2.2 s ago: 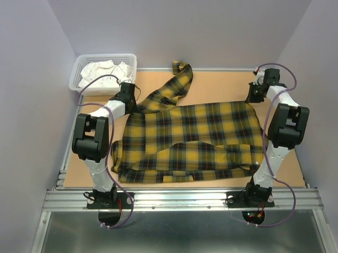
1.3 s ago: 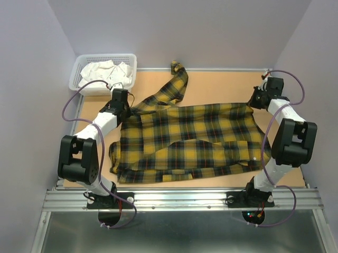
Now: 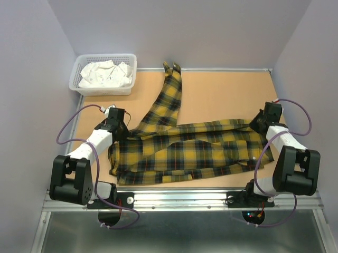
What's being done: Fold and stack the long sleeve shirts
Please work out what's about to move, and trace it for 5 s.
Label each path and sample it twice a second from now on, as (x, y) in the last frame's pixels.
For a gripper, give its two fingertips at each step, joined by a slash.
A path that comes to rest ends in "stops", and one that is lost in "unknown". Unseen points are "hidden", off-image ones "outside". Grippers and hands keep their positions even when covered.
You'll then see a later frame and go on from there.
yellow plaid long sleeve shirt: (186, 144) (184, 145) (183, 145) (183, 145) (183, 145) (183, 145) (183, 145) (184, 149) (186, 152) stops
robot's left gripper: (124, 135)/(125, 135) (116, 134)/(124, 130) (115, 132)/(128, 125) (115, 133)/(129, 126) (122, 116)/(137, 111) (145, 94)/(159, 93) (160, 94)/(164, 94) (170, 100)/(170, 100) (167, 142)/(168, 142) (156, 164)/(162, 165) (151, 129)/(162, 130)
robot's right gripper: (252, 124)/(252, 125) (251, 120)/(257, 124) (231, 118)/(237, 121) (231, 135)/(236, 137) (229, 132)/(240, 137) (226, 120)/(240, 126) (225, 120)/(240, 125) (225, 121)/(240, 126) (226, 120)/(240, 124) (224, 121)/(239, 125) (220, 121)/(234, 126)

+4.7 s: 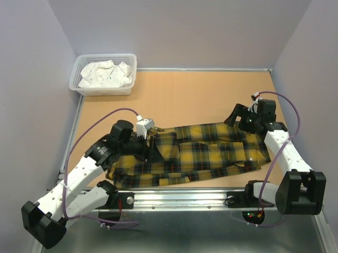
yellow plaid long sleeve shirt: (186, 154) (186, 154) (186, 154) (186, 153) (186, 135) stops
robot's left gripper: (155, 155)/(164, 159) (137, 122)/(147, 119) (124, 136)/(129, 132) (121, 136)/(126, 133) (124, 121)/(128, 117) (108, 118)/(123, 109) (103, 126)/(120, 119) (102, 125)/(119, 118) stops
robot's right gripper: (224, 121)/(238, 126) (218, 123)/(231, 127) (216, 124)/(228, 128) (222, 126)/(232, 131) (221, 108)/(232, 113) (196, 97)/(207, 98) (166, 117)/(174, 117) (173, 124)/(173, 124) (186, 159)/(191, 155) (178, 136)/(187, 128) (175, 139)/(184, 132)

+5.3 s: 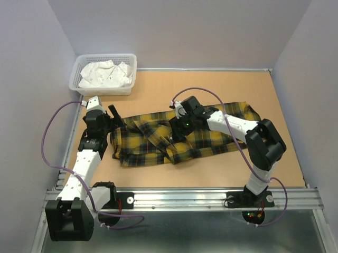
robot's left gripper: (102, 123)/(119, 116) (103, 123)/(120, 116) (103, 122)/(120, 116) (103, 122)/(120, 116) (105, 122)/(121, 116) (108, 121)/(123, 113) (123, 115)/(139, 109) (130, 126)/(143, 120) (129, 132)/(141, 126) (129, 132)/(143, 127) (131, 132)/(144, 128)
robot's right gripper: (172, 139)/(179, 133) (172, 137)/(178, 133) (170, 136)/(175, 132) (170, 140)/(175, 135) (173, 136)/(173, 136) (192, 141)/(192, 141) (211, 151)/(211, 151) (218, 149)/(218, 149) (216, 126)/(216, 126) (217, 105)/(217, 105) (233, 100)/(233, 100)

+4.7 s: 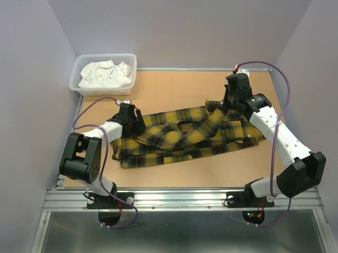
robot's left gripper: (130, 131)/(144, 127) (130, 132)/(144, 129) (142, 116)/(157, 115) (157, 133)/(170, 136) (156, 137)/(169, 142) (147, 130)/(162, 132) (131, 119)/(147, 117) (130, 132)/(145, 129) (128, 134)/(144, 130) (125, 124)/(141, 119) (126, 126)/(142, 120)
robot's right gripper: (228, 101)/(228, 101) (230, 101)/(230, 101) (228, 92)/(228, 92) (222, 98)/(222, 98) (225, 88)/(225, 88) (233, 98)/(233, 98) (238, 103)/(238, 103) (242, 112)/(242, 112) (246, 109)/(246, 109) (248, 114)/(248, 114) (247, 112)/(250, 117)

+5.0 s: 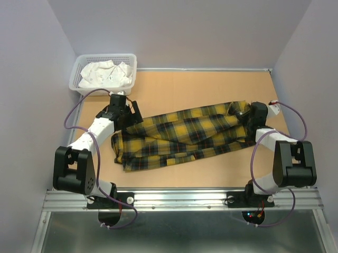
robot's left gripper: (126, 125)/(142, 120) (129, 126)/(144, 120) (141, 126)/(150, 123) (139, 129)/(144, 126) (139, 121)/(151, 116) (156, 134)/(164, 131) (151, 132)/(158, 129) (150, 132)/(157, 128) (146, 130)/(153, 126) (150, 126)/(161, 122) (155, 131)/(164, 127)
robot's right gripper: (247, 113)/(250, 116) (229, 95)/(241, 103) (166, 123)/(174, 121) (171, 140)/(178, 140) (176, 124)/(184, 124) (191, 121)/(194, 123) (205, 113)/(208, 115) (174, 137)/(176, 137) (189, 139)/(191, 140) (187, 130)/(189, 131) (204, 126)/(206, 128)

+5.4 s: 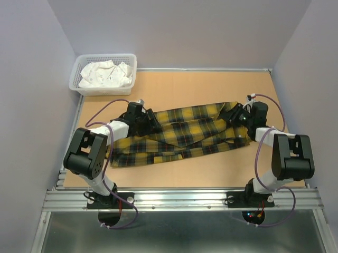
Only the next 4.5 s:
yellow plaid long sleeve shirt: (180, 135) (180, 135) (179, 135) (178, 136) (179, 136) (195, 140) (208, 137) (200, 131) (197, 128) (195, 127)
robot's left gripper: (150, 132)/(160, 127) (139, 129)/(151, 123) (135, 132)/(145, 124) (123, 133)/(136, 124) (124, 141)/(137, 132) (144, 122)/(158, 117) (166, 100)/(180, 99) (163, 87)/(175, 84) (159, 89)/(173, 85) (166, 112)/(180, 110)
robot's right gripper: (219, 115)/(221, 116) (207, 101)/(210, 102) (227, 115)/(230, 117) (221, 110)/(226, 112) (202, 130)/(215, 131) (210, 148)/(224, 151) (211, 154)/(224, 157) (198, 152)/(211, 154) (203, 136)/(215, 136) (211, 153)/(218, 152)

